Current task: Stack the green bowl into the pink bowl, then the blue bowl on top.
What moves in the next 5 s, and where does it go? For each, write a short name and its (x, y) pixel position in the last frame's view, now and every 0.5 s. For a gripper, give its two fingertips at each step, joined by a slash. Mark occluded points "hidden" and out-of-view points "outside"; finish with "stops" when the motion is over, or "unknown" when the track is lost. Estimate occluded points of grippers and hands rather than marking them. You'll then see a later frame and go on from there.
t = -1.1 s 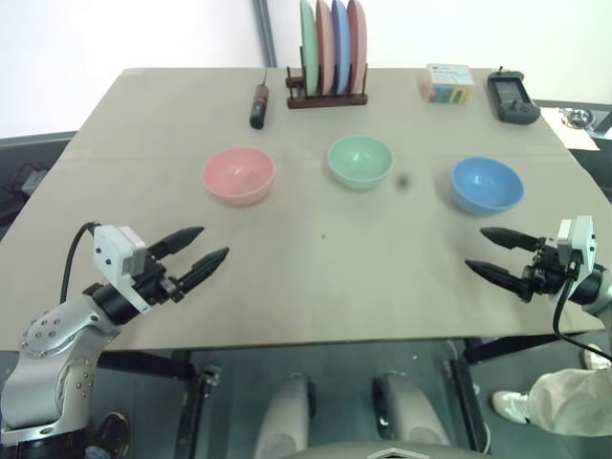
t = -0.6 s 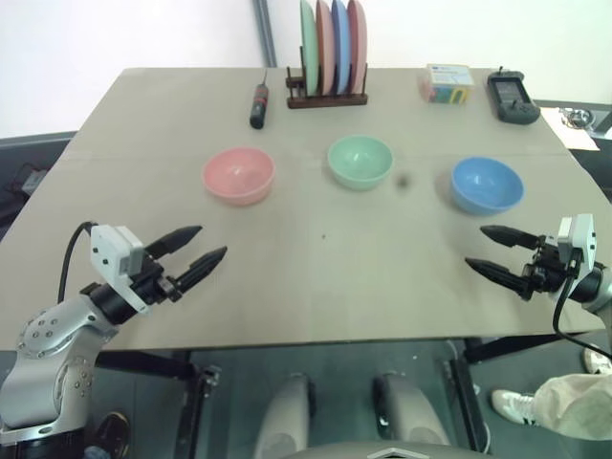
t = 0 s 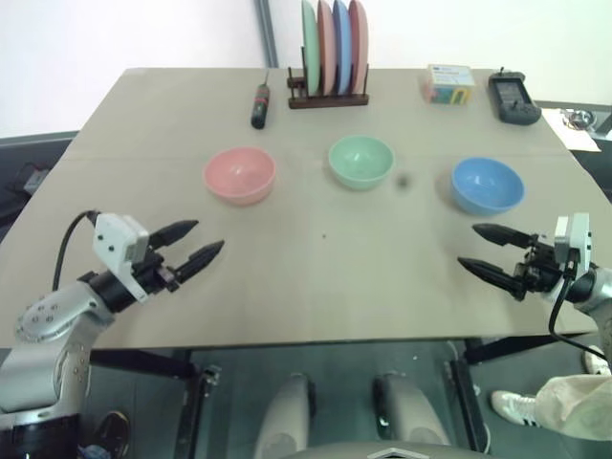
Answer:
pink bowl: (239, 176) (244, 174) (245, 173) (244, 165) (284, 183) (318, 214) (321, 222) stops
green bowl: (361, 163) (367, 162) (367, 162) (367, 162) (365, 162) (361, 162) (361, 162) (361, 162) (359, 155) (338, 165) (311, 200)
left gripper: (199, 221)/(225, 240) (228, 164)/(250, 189) (253, 169)/(277, 191) (263, 179)/(276, 187) (294, 181)/(308, 204) (318, 185)/(333, 228) (242, 194)/(277, 225) (180, 217)/(229, 237) (177, 218)/(229, 239) (189, 212)/(240, 237) (210, 203)/(256, 232)
right gripper: (472, 226)/(457, 258) (441, 208)/(426, 244) (446, 207)/(428, 241) (448, 208)/(431, 243) (444, 205)/(426, 240) (438, 202)/(420, 236) (406, 179)/(394, 212) (370, 162)/(363, 191) (354, 167)/(349, 186) (333, 186)/(332, 201) (330, 210)/(333, 226)

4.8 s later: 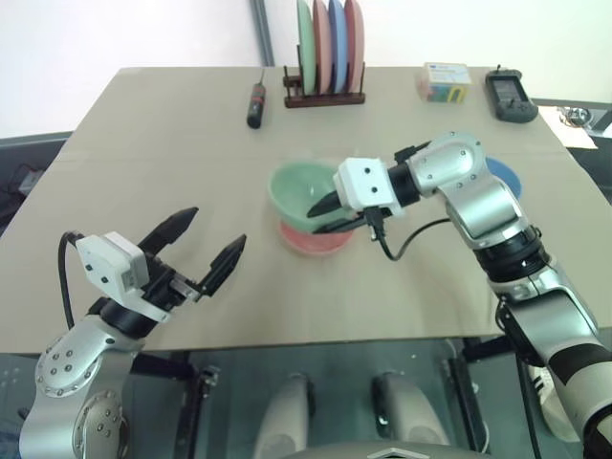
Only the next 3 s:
green bowl: (310, 197) (313, 205) (317, 213) (319, 220) stops
blue bowl: (487, 185) (488, 182) (490, 179) (490, 176) (367, 178) (320, 198) (322, 210)
left gripper: (198, 208)/(246, 234) (229, 196)/(271, 228) (260, 184)/(296, 222) (284, 177)/(316, 218) (249, 191)/(283, 228) (225, 205)/(262, 239) (205, 217)/(244, 248)
right gripper: (307, 215)/(312, 232) (364, 202)/(365, 217) (422, 189)/(418, 202) (466, 178)/(459, 188) (358, 187)/(351, 208) (355, 173)/(345, 200) (418, 174)/(404, 200)

